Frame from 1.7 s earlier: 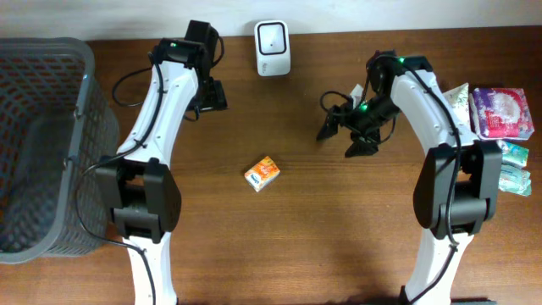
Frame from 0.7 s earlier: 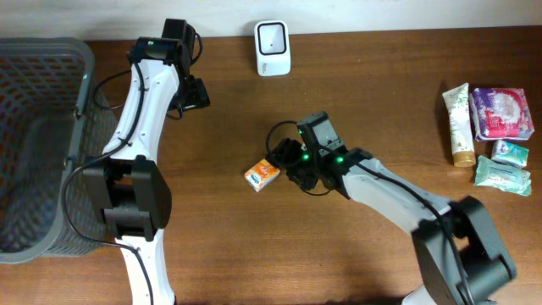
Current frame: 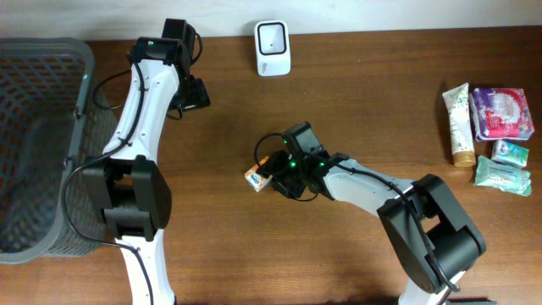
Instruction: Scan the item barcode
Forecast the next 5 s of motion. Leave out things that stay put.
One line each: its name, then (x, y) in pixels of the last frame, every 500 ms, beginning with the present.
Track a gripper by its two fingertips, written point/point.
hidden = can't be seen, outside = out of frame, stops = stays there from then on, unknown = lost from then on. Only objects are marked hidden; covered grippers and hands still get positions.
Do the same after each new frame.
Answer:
small orange tissue pack: (262, 174) (286, 145) (311, 117) (301, 116) (282, 123) (276, 122) (273, 120) (270, 117) (284, 133) (303, 154) (309, 63)
robot's right gripper: (258, 173)/(272, 185) (267, 173)/(267, 173) (305, 138)/(305, 138) (322, 121)/(322, 121) (288, 128)/(288, 128) (276, 133)/(276, 133) (271, 132)/(271, 132) (271, 123)/(272, 123) (336, 127)/(336, 126) (314, 162)/(314, 162) (327, 78)/(327, 78)

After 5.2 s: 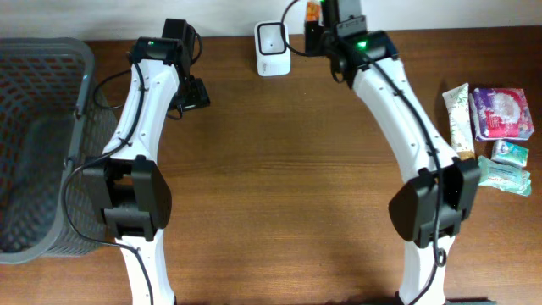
small orange tissue pack: (314, 14) hidden (329, 106) (328, 107) (324, 114) (319, 121) (315, 124) (315, 124) (315, 124) (314, 124) (305, 125)
robot's right gripper: (319, 31)/(319, 31) (289, 37)/(291, 36) (337, 71)/(355, 68) (348, 87)/(379, 94) (341, 95)/(362, 97) (319, 109)/(337, 109) (298, 126)/(313, 128) (314, 102)/(345, 104) (318, 102)/(351, 103) (311, 118)/(328, 122) (311, 128)/(311, 128)

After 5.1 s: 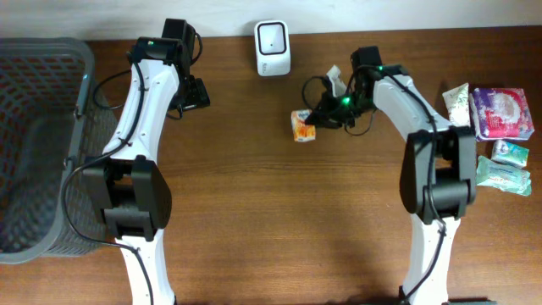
small orange tissue pack: (303, 125) (290, 113) (281, 49) hidden hidden (478, 124) hidden hidden hidden (478, 124) (478, 124)
robot's right gripper: (308, 122)/(308, 122) (293, 108)/(293, 108) (293, 16)/(293, 16) (285, 28)/(285, 28) (332, 40)/(332, 40) (468, 116)/(509, 125) (406, 114)/(464, 124) (394, 118)/(451, 124) (400, 161)/(449, 170) (377, 179)/(420, 176) (377, 183)/(421, 176)

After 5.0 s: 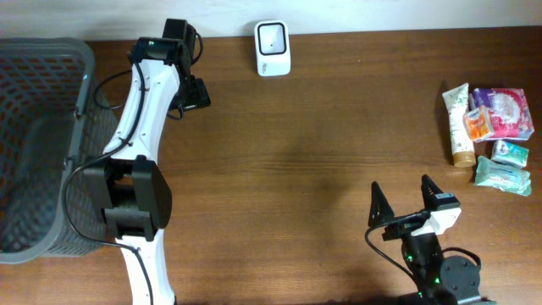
robot's left gripper: (155, 115)/(195, 105) (156, 115)/(195, 105) (155, 115)/(195, 106) (155, 115)/(195, 105) (155, 115)/(195, 105) (155, 115)/(195, 105) (118, 105)/(168, 88) (84, 169)/(142, 146) (155, 184)/(202, 191) (149, 187)/(195, 192) (139, 194)/(183, 191)

